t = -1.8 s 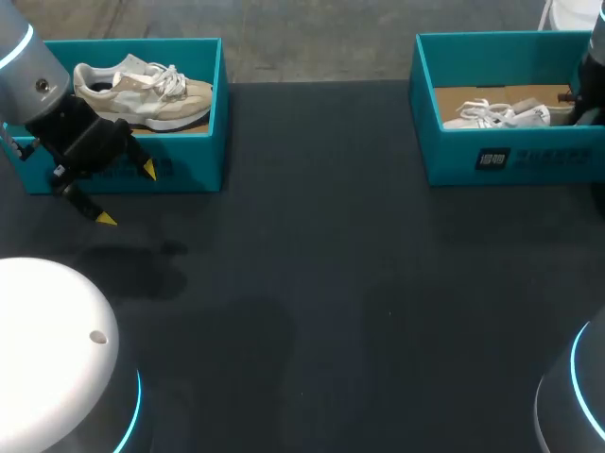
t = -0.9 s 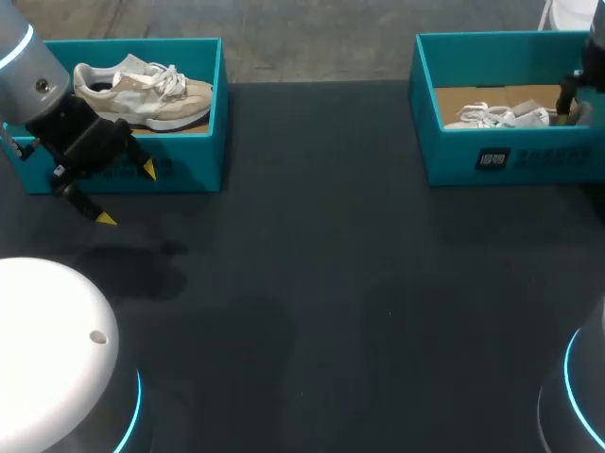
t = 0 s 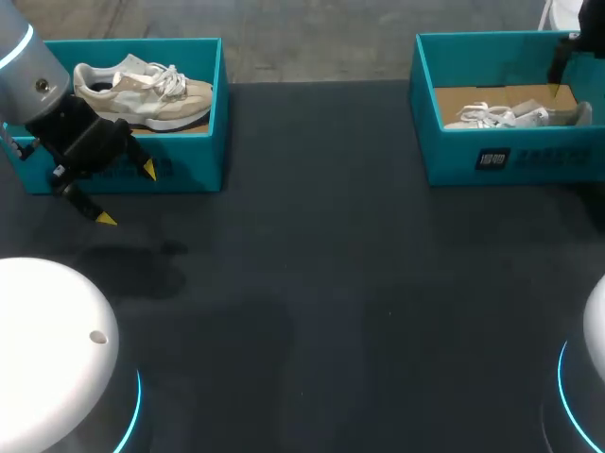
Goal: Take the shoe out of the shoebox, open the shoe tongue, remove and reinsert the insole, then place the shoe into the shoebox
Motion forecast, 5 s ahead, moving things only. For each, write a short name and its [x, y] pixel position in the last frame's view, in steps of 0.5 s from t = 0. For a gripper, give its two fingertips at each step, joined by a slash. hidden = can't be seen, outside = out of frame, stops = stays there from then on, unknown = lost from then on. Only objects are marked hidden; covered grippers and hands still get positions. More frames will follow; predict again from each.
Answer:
robot's left gripper: [149, 181]/[115, 220] [149, 181]/[115, 220] [147, 175]/[113, 215] [103, 133]/[58, 164] [81, 94]/[37, 122] [80, 93]/[36, 117] [72, 70]/[25, 84] [60, 50]/[12, 55] [68, 36]/[21, 39] [79, 48]/[34, 47] [82, 49]/[39, 49]

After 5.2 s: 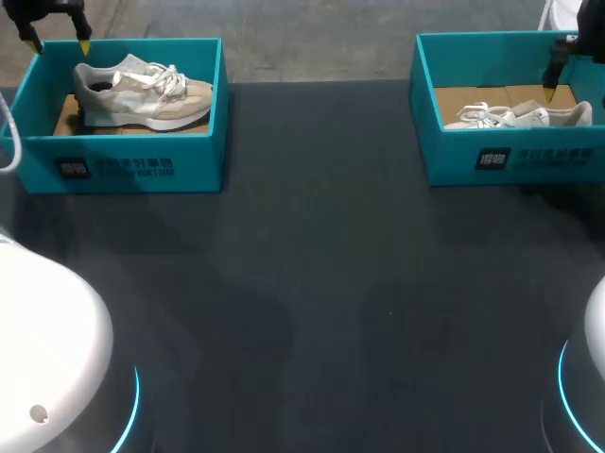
robot's left gripper: [84, 51]/[42, 51] [87, 63]/[46, 62] [93, 76]/[52, 74] [98, 82]/[57, 81] [102, 89]/[62, 88] [104, 92]/[65, 93] [105, 96]/[67, 97] [101, 98]/[72, 99] [87, 99]/[79, 100] [81, 100]/[73, 100] [78, 97]/[70, 97]

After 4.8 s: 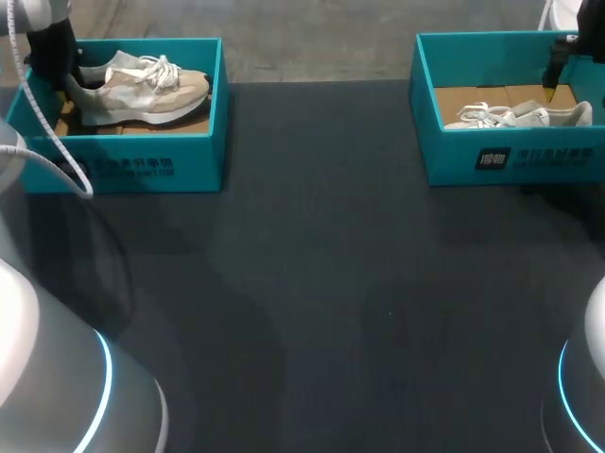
beige and white sneaker: [138, 92] [134, 81] [126, 58] [109, 32] [92, 7] [91, 7] [80, 7] [87, 30] [83, 49] [117, 106] [159, 158]
robot's left gripper: [78, 99]/[70, 99] [75, 90]/[67, 90] [67, 67]/[58, 67] [43, 39]/[34, 39] [20, 10]/[10, 10] [16, 15]/[6, 15] outside outside outside [21, 106]/[8, 105] [72, 163]/[60, 161]

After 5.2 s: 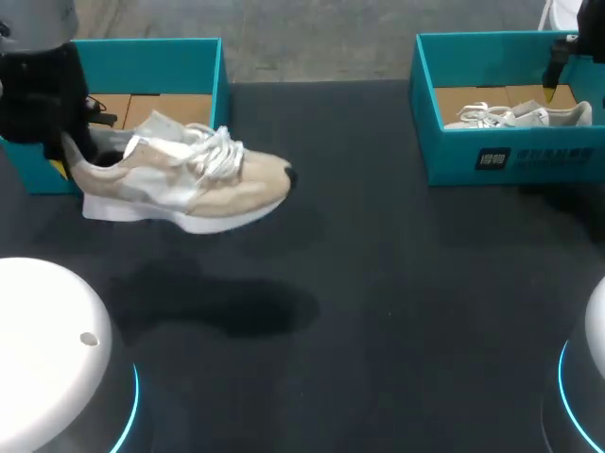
beige and white sneaker: [176, 178] [180, 173] [231, 236] [256, 257] [281, 279] [306, 300] [335, 316] [348, 324] [344, 331] stops
robot's left gripper: [84, 177]/[72, 175] [89, 178]/[77, 177] [134, 236]/[122, 234] [175, 271]/[164, 269] [186, 278]/[175, 276] [211, 300]/[199, 298] [244, 309]/[234, 307] [260, 321]/[250, 319] [254, 326]/[243, 324] stops

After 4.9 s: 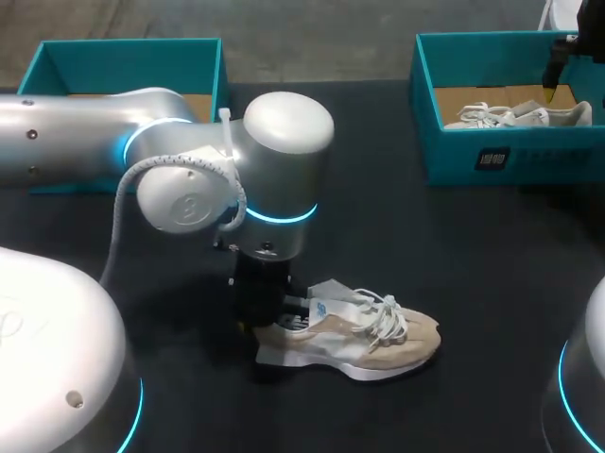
robot's left gripper: [255, 326]/[245, 325] [259, 325]/[248, 324] [285, 324]/[235, 318] [276, 301]/[218, 310] [230, 283]/[174, 309] [218, 286]/[166, 321] [191, 277]/[153, 325] [177, 282]/[157, 331] [175, 293]/[165, 345] stops

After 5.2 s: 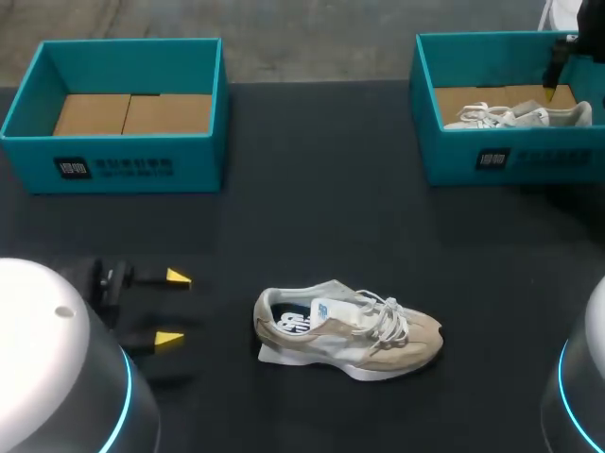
robot's left gripper: [188, 288]/[181, 336] [207, 285]/[203, 330] [206, 285]/[202, 330] [220, 294]/[216, 340] [233, 302]/[228, 348] [236, 306]/[233, 352] [245, 305]/[243, 351] [251, 303]/[250, 348] [255, 304]/[254, 349] [262, 305]/[260, 350] [270, 305]/[267, 350]

